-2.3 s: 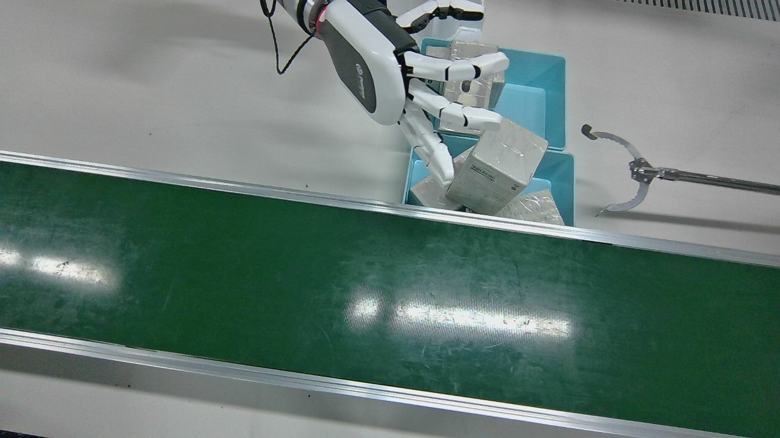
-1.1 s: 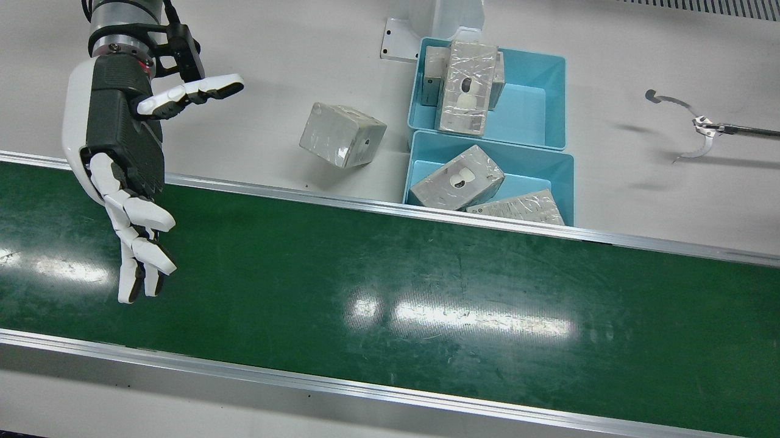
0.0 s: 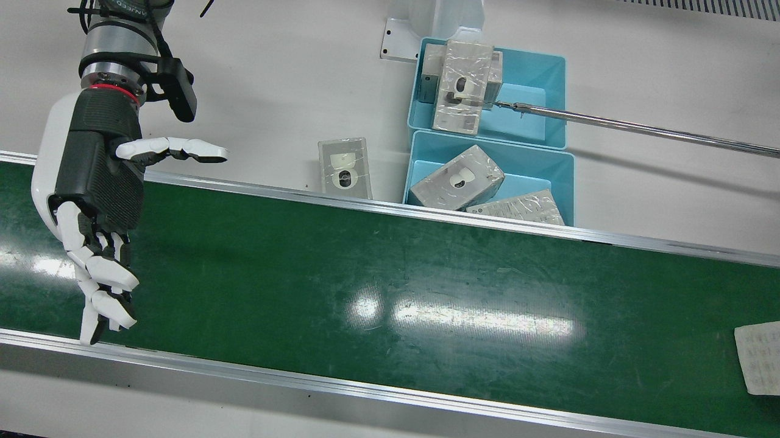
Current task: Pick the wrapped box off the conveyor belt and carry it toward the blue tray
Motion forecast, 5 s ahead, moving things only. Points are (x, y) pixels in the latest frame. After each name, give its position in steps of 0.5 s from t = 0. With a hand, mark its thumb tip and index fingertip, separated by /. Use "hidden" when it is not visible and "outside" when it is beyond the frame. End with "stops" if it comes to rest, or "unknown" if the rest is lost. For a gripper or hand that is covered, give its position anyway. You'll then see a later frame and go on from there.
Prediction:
white wrapped box: (779, 361) (765, 355) (751, 349) (736, 342) (710, 338) (683, 333) (655, 329) (625, 325) (595, 320) (563, 316) (532, 311)
long grey wrapped box: (457, 181) (457, 181) (457, 181) (457, 181) (461, 182) (464, 182) (510, 188) (573, 196) (587, 200) (543, 197) (499, 194)
wrapped box with printed text: (517, 217) (517, 217) (517, 217) (517, 217) (526, 211) (536, 205) hidden hidden hidden hidden hidden
blue plastic tray: (489, 187) (489, 187) (489, 187) (489, 187) (493, 188) (497, 188) (539, 193) (597, 200) (607, 202) (558, 199) (509, 196)
metal reacher tool: (624, 127) (666, 133) (708, 139) (750, 146) (712, 163) (669, 181) (684, 190) (724, 196) (734, 201) (707, 203) (681, 206)
white five-fingered robot hand: (227, 155)/(138, 283) (226, 155)/(138, 285) (225, 155)/(138, 287) (224, 155)/(138, 288) (227, 161)/(143, 293) (230, 167)/(148, 299) (232, 169)/(153, 299) (234, 168)/(157, 298) stops

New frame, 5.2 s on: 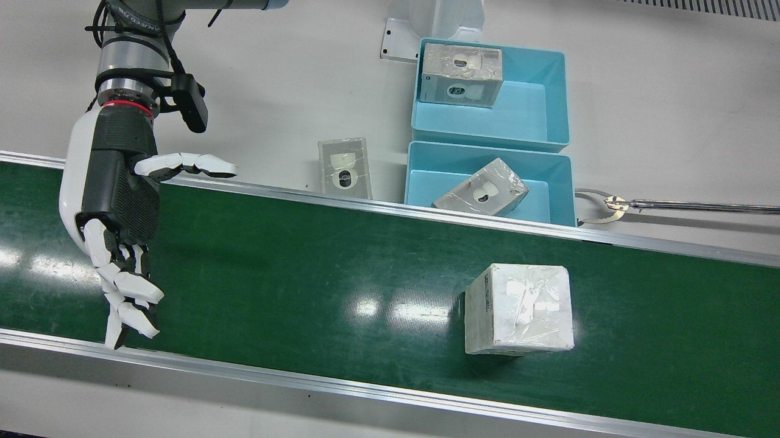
white wrapped box: (519, 309) (489, 305) (459, 301) (427, 297) (393, 292) (361, 288) (332, 284) (302, 280) (283, 269) (309, 216) (379, 119)
metal reacher tool: (670, 207) (690, 212) (711, 217) (715, 218) (715, 218) (715, 218) (715, 218) (715, 218) (715, 218) (715, 216) (714, 211)
white five-fingered robot hand: (238, 169)/(163, 296) (243, 170)/(173, 295) (249, 170)/(182, 293) (262, 177)/(190, 309) (279, 187)/(197, 330) (292, 196)/(214, 338) (304, 207)/(239, 332) (315, 217)/(264, 327) (316, 218)/(282, 315) (334, 168)/(320, 255) (390, 69)/(396, 143)

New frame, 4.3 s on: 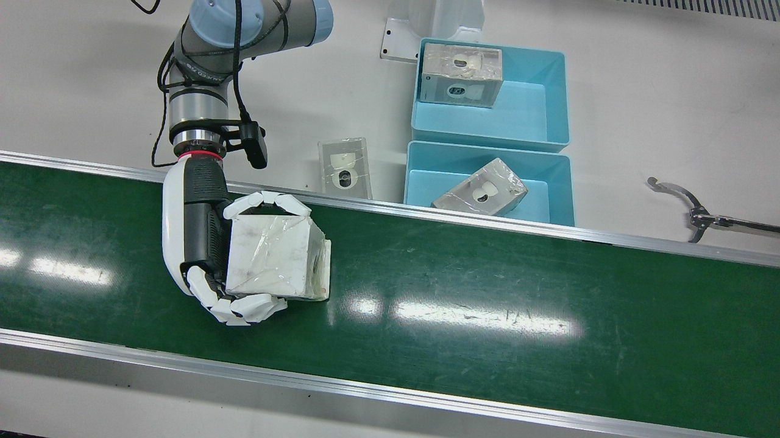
white wrapped box: (278, 258) (348, 161) (418, 65) (431, 61) (443, 61) (468, 51) (469, 58) (457, 74) (445, 90) (449, 96) (453, 100)
metal reacher tool: (715, 218) (714, 213) (713, 208) (714, 211) (715, 214) (721, 212) (698, 204) (661, 194) (625, 184) (625, 179) (631, 175)
white five-fingered robot hand: (310, 212)/(286, 304) (366, 113)/(362, 192) (422, 13)/(438, 80) (443, 10)/(466, 63) (464, 10)/(491, 51) (491, 3)/(521, 29) (504, 0)/(538, 21) (511, 0)/(550, 21) (517, 0)/(561, 22) (438, 72)/(449, 120) (364, 137)/(344, 211)

